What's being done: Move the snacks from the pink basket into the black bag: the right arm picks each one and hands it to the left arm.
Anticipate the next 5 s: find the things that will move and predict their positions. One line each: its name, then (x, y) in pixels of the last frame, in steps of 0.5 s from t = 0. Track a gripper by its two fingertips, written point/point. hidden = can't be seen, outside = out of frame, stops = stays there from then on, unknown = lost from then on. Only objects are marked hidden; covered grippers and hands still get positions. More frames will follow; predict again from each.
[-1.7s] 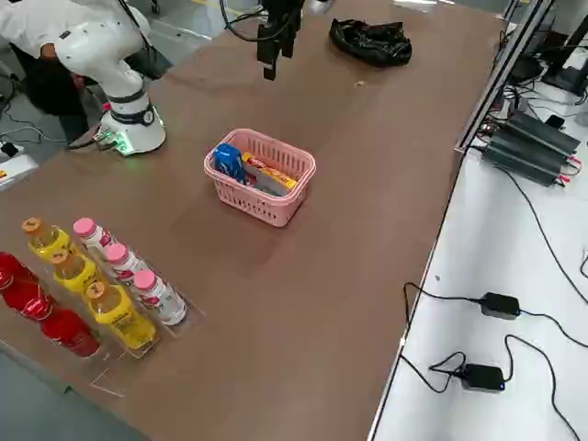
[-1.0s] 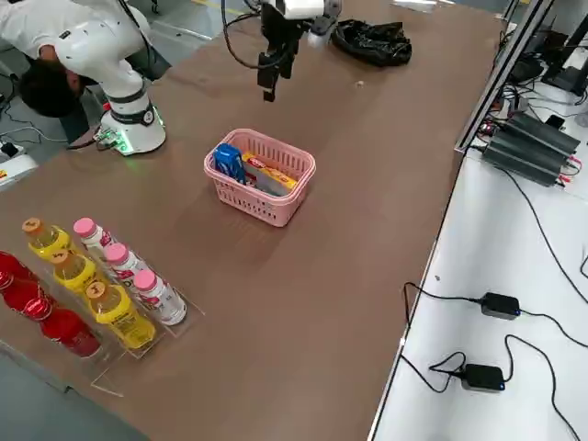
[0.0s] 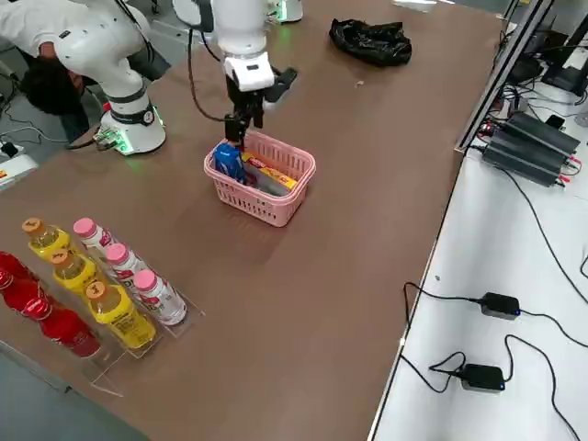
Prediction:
robot's right gripper: (241, 149)/(258, 128) (223, 163)/(243, 141) (224, 165)/(243, 143) (232, 164)/(248, 143) (228, 168)/(245, 147) (223, 171)/(239, 150) (219, 171)/(236, 150) (218, 171)/(233, 151) (220, 170)/(231, 155) stops

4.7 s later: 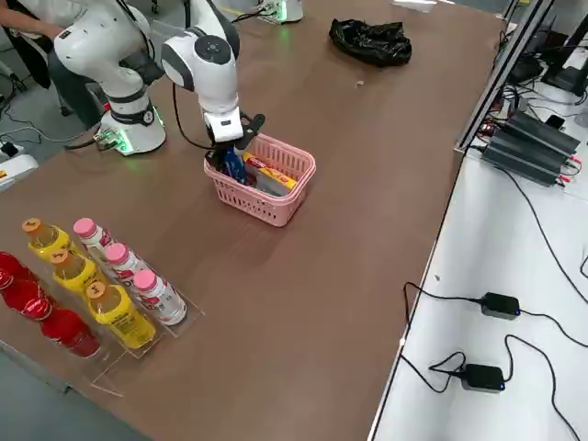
blue snack box: (231, 170) (235, 162) (238, 154) (248, 136) (269, 102) (289, 67) hidden hidden hidden hidden hidden
robot's right gripper: (222, 168)/(230, 157) (223, 162)/(230, 151) (227, 153)/(234, 142) (236, 124)/(243, 112) (253, 100)/(261, 87) (281, 59)/(289, 45) (315, 34)/(324, 18) (341, 7)/outside outside outside outside

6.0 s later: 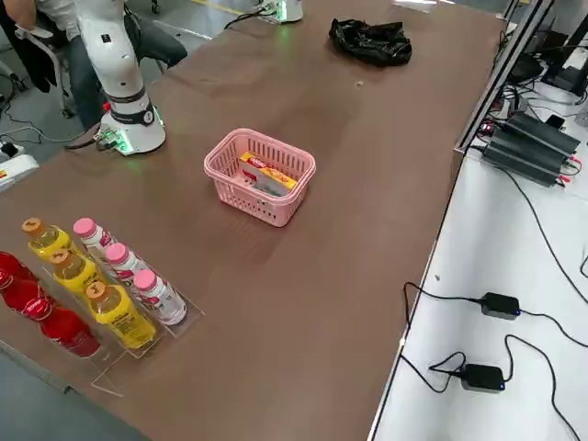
blue snack box: hidden hidden hidden hidden hidden (369, 31) (373, 35) (378, 39) (383, 43) stops
robot's left gripper: outside outside outside outside (389, 10)/(382, 0) (379, 31)/(372, 23) (382, 39)/(375, 31) (392, 44)/(382, 36) (403, 27)/(387, 16) outside outside
robot's right gripper: outside outside outside outside outside (358, 23)/outside (348, 46)/(351, 20) (313, 66)/(319, 45) (282, 90)/(293, 72) (266, 130)/(279, 111) (256, 150)/(271, 131)

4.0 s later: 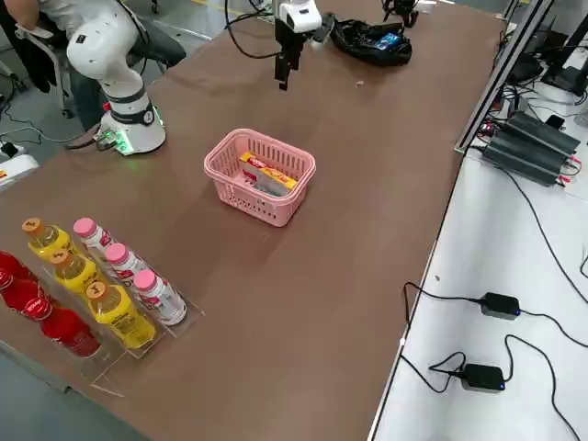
robot's left gripper: (403, 27)/(387, 16) outside outside outside outside outside outside outside outside outside outside
robot's right gripper: (282, 90)/(293, 72) (266, 130)/(279, 111) (256, 150)/(271, 131) (250, 159)/(268, 140) (249, 172)/(267, 153) (248, 177)/(267, 159) (248, 181)/(267, 163) (249, 183)/(268, 166) (251, 183)/(267, 168) (255, 180)/(266, 170) (259, 177)/(264, 172)

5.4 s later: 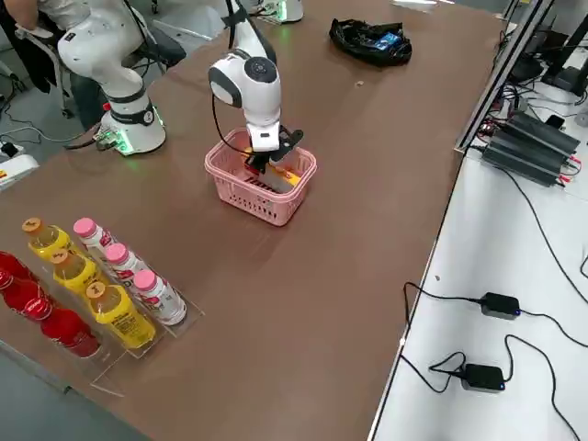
yellow snack box: (270, 173) (272, 169) (273, 167) (268, 168) (264, 169) (260, 169) (260, 162) (264, 151) (281, 132) (320, 87) (338, 48)
robot's right gripper: (262, 171)/(267, 167) (265, 168)/(269, 164) (263, 167)/(267, 162) (258, 169)/(261, 164) (255, 169)/(258, 164) (248, 168)/(252, 163) (249, 159)/(253, 153) (249, 152)/(252, 146) (268, 136)/(270, 129) (310, 90)/(309, 84) (341, 21)/(339, 18)

